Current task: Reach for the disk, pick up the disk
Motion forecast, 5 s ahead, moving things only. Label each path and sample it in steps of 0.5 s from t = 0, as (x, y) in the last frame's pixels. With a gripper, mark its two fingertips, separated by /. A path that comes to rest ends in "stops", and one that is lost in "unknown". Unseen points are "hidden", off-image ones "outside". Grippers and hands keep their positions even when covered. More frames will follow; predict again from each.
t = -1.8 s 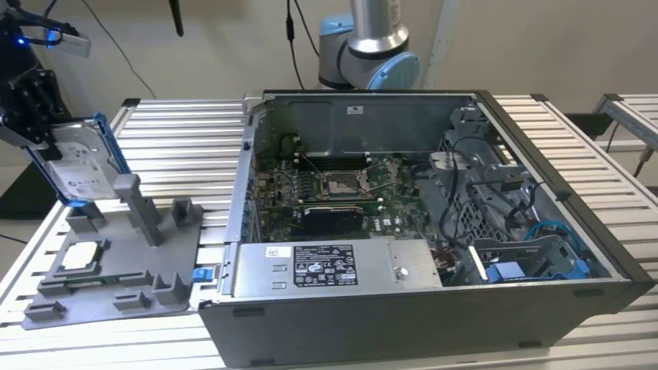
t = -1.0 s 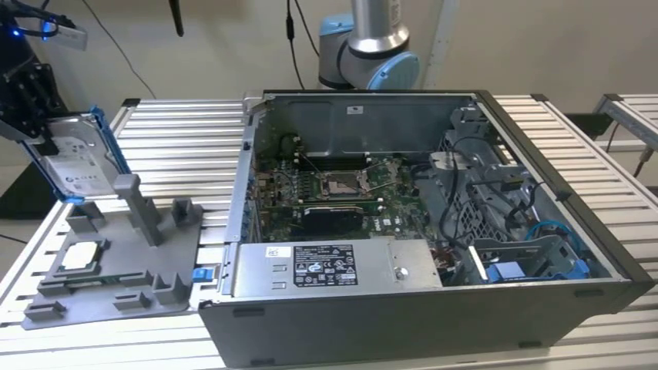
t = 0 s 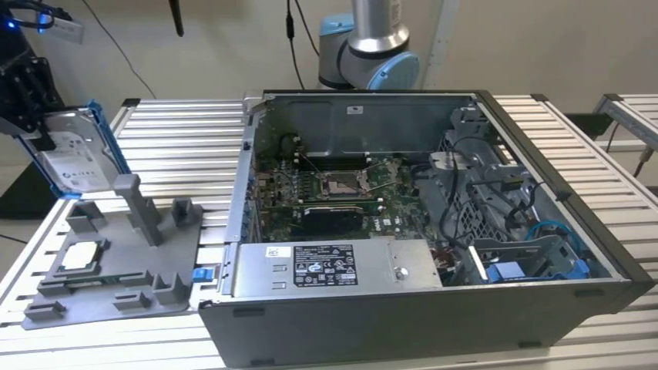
hard disk in blue caddy: (76, 151) (75, 149) (74, 147) (73, 146) (73, 145) (72, 144) (71, 142) (70, 141) stops
gripper: (56, 146)/(56, 146) (55, 144)/(55, 144) (54, 143)/(54, 143) (53, 141)/(53, 141) (52, 140)/(52, 140) (50, 138)/(50, 138) (49, 136)/(49, 136) (48, 134)/(48, 134) stops

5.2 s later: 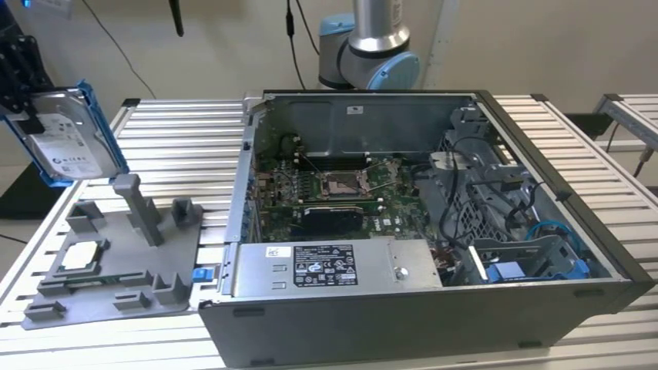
hard disk in blue caddy: (68, 136) (67, 135) (67, 134) (66, 133) (64, 129) (61, 124) (56, 115) (50, 107) (45, 99) (43, 94) (41, 90)
gripper: (45, 130)/(45, 130) (45, 129)/(45, 129) (44, 128)/(44, 128) (43, 127)/(43, 127) (42, 125)/(42, 125) (37, 118)/(37, 118) (31, 109)/(31, 109) (24, 98)/(24, 98) (18, 88)/(18, 88) (13, 81)/(13, 81) (10, 76)/(10, 76)

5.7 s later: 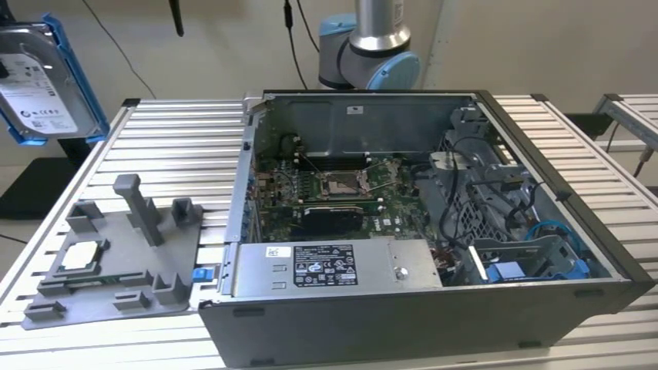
hard disk in blue caddy: (38, 84) (43, 84) (48, 84) (53, 84) (59, 84) (66, 84) (73, 83) (85, 83) (96, 83) (108, 83) (122, 83)
gripper: (10, 76)/(10, 76) (14, 76)/(14, 76) (20, 76)/(20, 76) (25, 76)/(25, 76) (31, 76)/(31, 76) (39, 76)/(39, 76) (46, 75)/(46, 75) (57, 75)/(57, 75) (70, 75)/(70, 75) (83, 74)/(83, 74) (98, 74)/(98, 74)

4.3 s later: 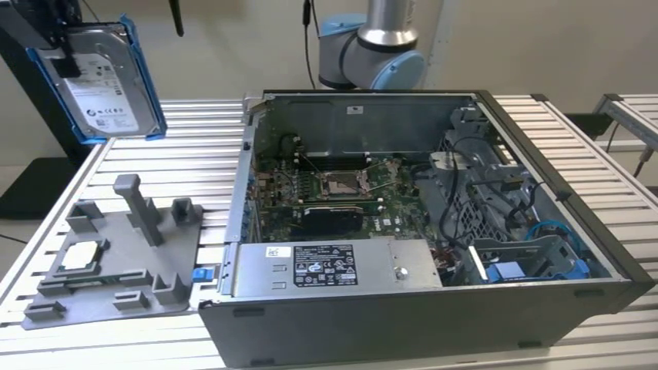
hard disk in blue caddy: (103, 83) (117, 83) (130, 83) (144, 82) (156, 82) (168, 82) (179, 82) (191, 82) (203, 82) (214, 81) (226, 81)
gripper: (78, 74)/(78, 74) (92, 74)/(92, 74) (107, 74)/(107, 74) (121, 73)/(121, 73) (134, 73)/(134, 73) (147, 73)/(147, 73) (159, 72)/(159, 72) (172, 72)/(172, 72) (185, 72)/(185, 72) (197, 71)/(197, 71) (210, 71)/(210, 71)

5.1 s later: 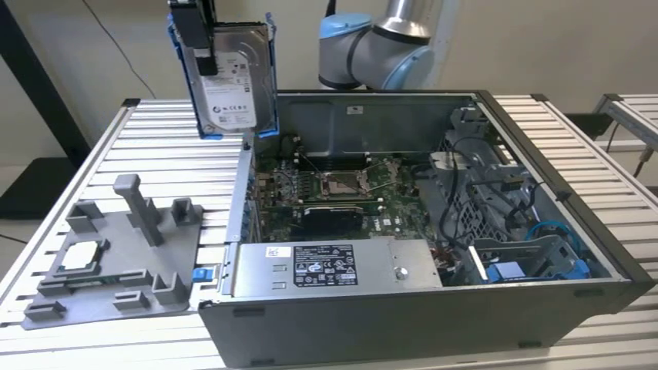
hard disk in blue caddy: (228, 81) (241, 81) (252, 80) (262, 80) (271, 80) (281, 80) (290, 80) (299, 79) (309, 79) (320, 79) (330, 78)
gripper: (212, 71)/(212, 71) (224, 71)/(224, 71) (235, 70)/(235, 70) (246, 70)/(246, 70) (255, 70)/(255, 70) (265, 70)/(265, 70) (274, 69)/(274, 69) (284, 69)/(284, 69) (293, 69)/(293, 69) (303, 69)/(303, 69) (313, 68)/(313, 68)

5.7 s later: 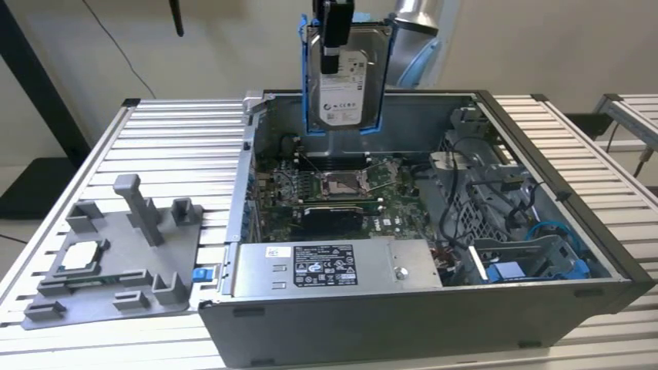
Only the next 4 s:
hard disk in blue caddy: (344, 78) (348, 73) (352, 68) (356, 63) (360, 58) (363, 56) stops
gripper: (329, 68)/(329, 68) (336, 68)/(336, 68) (340, 67)/(340, 67) (343, 57)/(343, 57) (345, 46)/(345, 46) (347, 43)/(347, 43) stops

